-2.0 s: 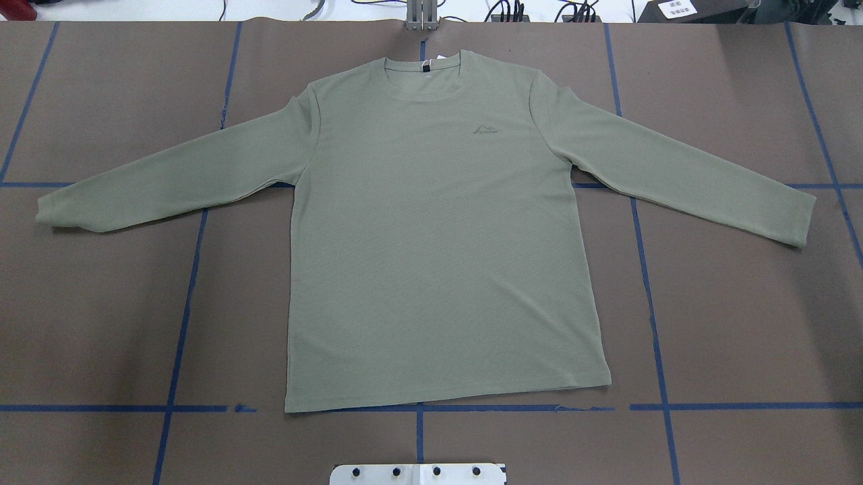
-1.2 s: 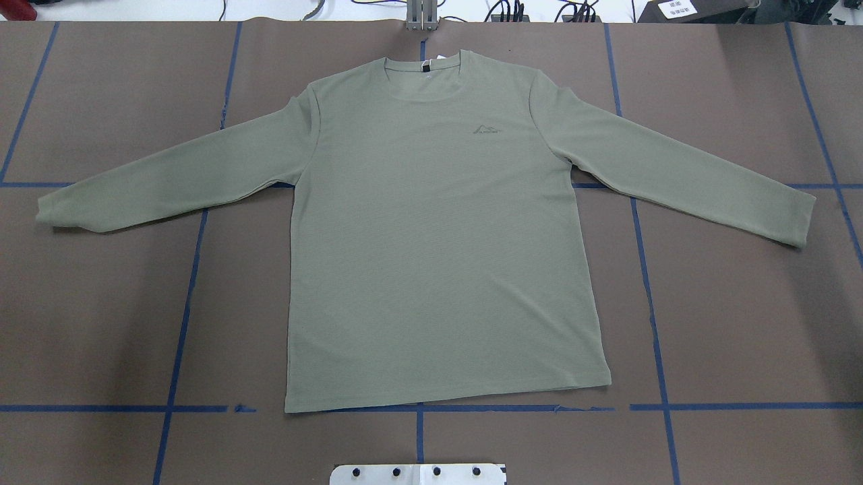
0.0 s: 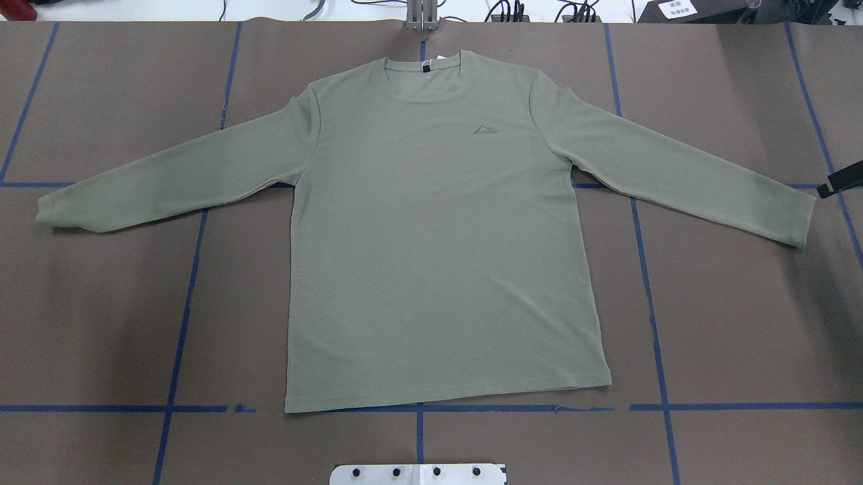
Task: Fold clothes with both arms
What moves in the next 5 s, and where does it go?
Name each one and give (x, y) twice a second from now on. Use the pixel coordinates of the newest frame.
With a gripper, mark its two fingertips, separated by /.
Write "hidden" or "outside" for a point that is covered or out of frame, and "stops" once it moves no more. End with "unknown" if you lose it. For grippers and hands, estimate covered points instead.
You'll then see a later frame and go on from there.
green long-sleeve shirt: (434, 225) (434, 225) (434, 225) (434, 225) (434, 225) (434, 225) (433, 224) (425, 223) (417, 224) (410, 227) (404, 230)
robot's right gripper: (823, 195)/outside (780, 198)/(819, 188) (779, 216)/(818, 209) (785, 223)/(824, 216) (787, 224)/(815, 219) (794, 222)/(804, 220) (792, 205)/(794, 205) (734, 133)/(736, 133) (576, 84)/(578, 84) (412, 89)/(414, 89) (340, 132)/(341, 132)

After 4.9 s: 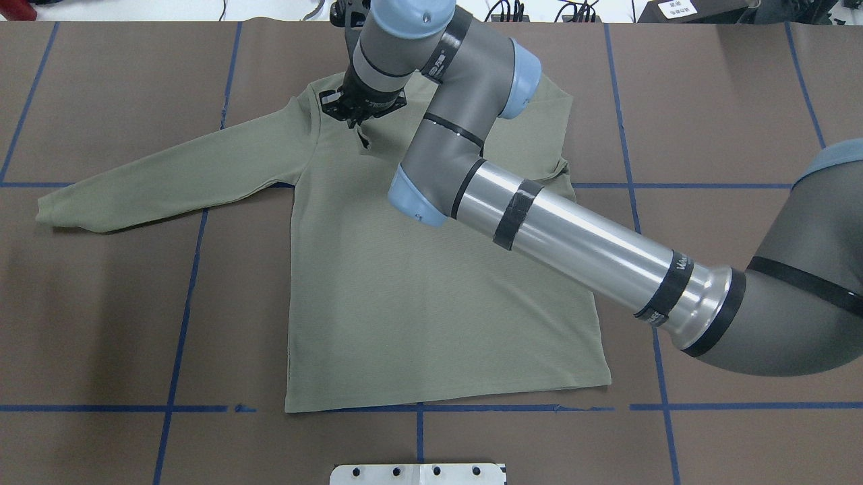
robot's left gripper: outside outside outside outside outside/(24, 174) (4, 205)/(49, 190) (21, 217)/(66, 202) (25, 220)/(66, 206) (36, 217)/(63, 208) (53, 212)/(53, 212) (69, 206)/(70, 206)
robot's right gripper: (347, 126)/(348, 126) (306, 153)/(309, 152) (275, 169)/(310, 164) (308, 149)/(362, 146) (463, 120)/(516, 117) (582, 120)/(634, 110) (603, 119)/(655, 109) (606, 121)/(658, 110) (608, 122)/(660, 112) (610, 124)/(662, 113) (614, 127)/(666, 116)

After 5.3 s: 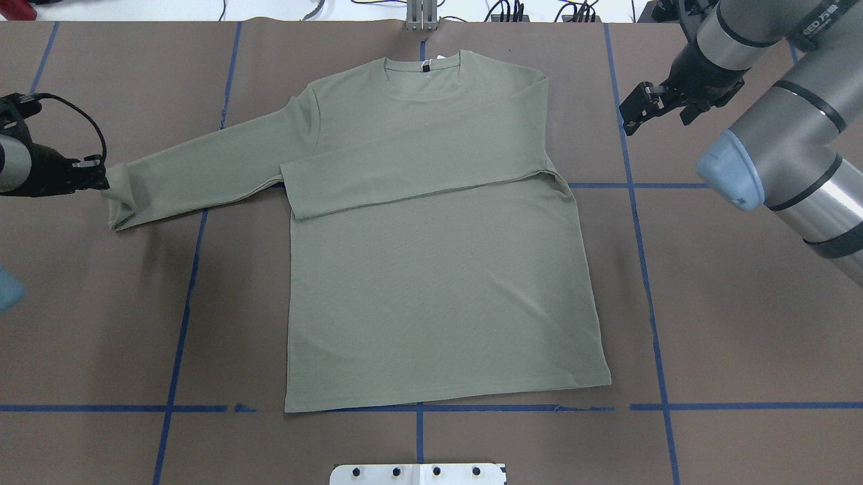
green long-sleeve shirt: (410, 233) (422, 235) (433, 237) stops
robot's left gripper: (106, 185)/(106, 185) (209, 134)/(209, 134) (360, 103)/(360, 103) (503, 134)/(503, 134) (524, 156)/(524, 156) (565, 205)/(575, 192) (498, 204)/(535, 166) (399, 221)/(449, 192) (308, 246)/(368, 226) (272, 256)/(334, 239) (271, 256)/(333, 239)
robot's right gripper: (628, 132)/(680, 122) (682, 156)/(734, 145) (756, 190)/(808, 178) (775, 198)/(827, 185) (775, 199)/(827, 187) (773, 197)/(824, 186) (763, 193)/(813, 183) (696, 224)/(745, 220) (628, 308)/(680, 308) (584, 369)/(636, 369) (576, 377)/(623, 377)

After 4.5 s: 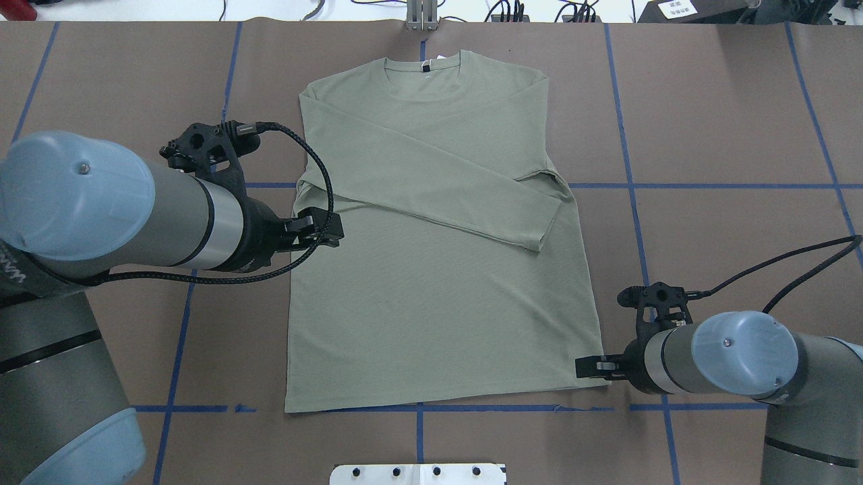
robot's left gripper: (272, 256)/(334, 239) (271, 256)/(333, 239) (270, 257)/(332, 240) (271, 258)/(333, 242) (271, 326)/(327, 309) (270, 402)/(325, 384) (266, 403)/(318, 388) (275, 399)/(309, 388) (278, 399)/(307, 390) (287, 397)/(306, 391) (294, 395)/(299, 393)
robot's right gripper: (584, 369)/(636, 369) (576, 377)/(623, 377) (582, 379)/(615, 378) (596, 379)/(598, 379) (592, 376)/(594, 376) (592, 367)/(594, 367) (592, 363)/(594, 363) (594, 360)/(596, 360) (596, 357)/(598, 357) stops

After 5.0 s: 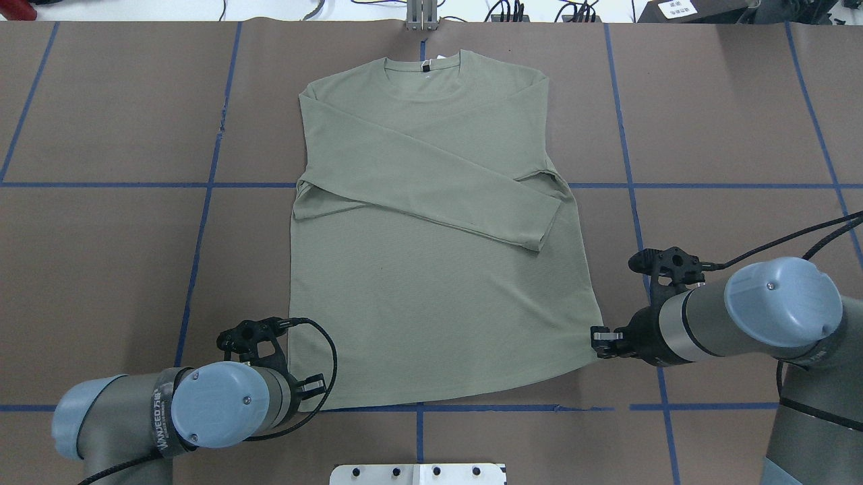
green long-sleeve shirt: (434, 237) (435, 238) (440, 265) (446, 303) (446, 288) (443, 252) (440, 225) (439, 221) (437, 216) (437, 213) (438, 207)
robot's left gripper: (295, 395)/(299, 393) (297, 392)/(298, 391) (279, 413)/(281, 413) (273, 474)/(275, 474) (272, 415)/(274, 415) (267, 282)/(269, 282) (276, 213)/(278, 213) (285, 184)/(286, 184) (282, 180)/(283, 180) (280, 172)/(281, 172) (279, 154)/(280, 154)
robot's right gripper: (599, 351)/(601, 351) (602, 349)/(604, 349) (634, 380)/(637, 381) (667, 437)/(669, 438) (649, 363)/(652, 363) (616, 250)/(618, 251) (576, 171)/(578, 172) (561, 141)/(563, 142) (562, 131)/(564, 132) (566, 119)/(567, 120) (564, 112)/(565, 113)

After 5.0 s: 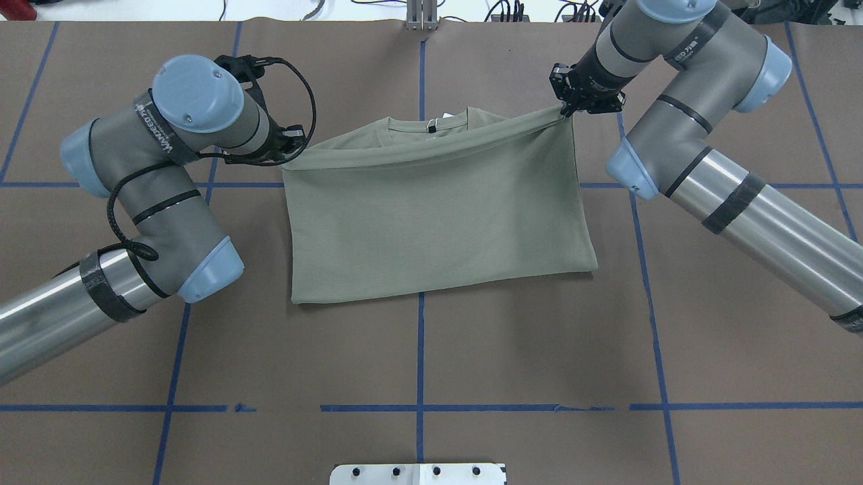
robot's left gripper: (278, 153)/(279, 152) (277, 142)/(278, 142) (281, 144)/(282, 144) (284, 144)/(285, 143) (284, 142)/(285, 142) (282, 139)/(292, 136) (263, 140)/(310, 126) stops
robot's right gripper: (564, 112)/(565, 113) (564, 113)/(565, 113) (565, 108)/(566, 109) (562, 105)/(563, 105) (559, 103)/(561, 104) (551, 109)/(564, 114) (539, 114)/(580, 131) (551, 173)/(593, 188) (562, 217)/(605, 232) (560, 230)/(603, 245) (555, 239)/(599, 252)

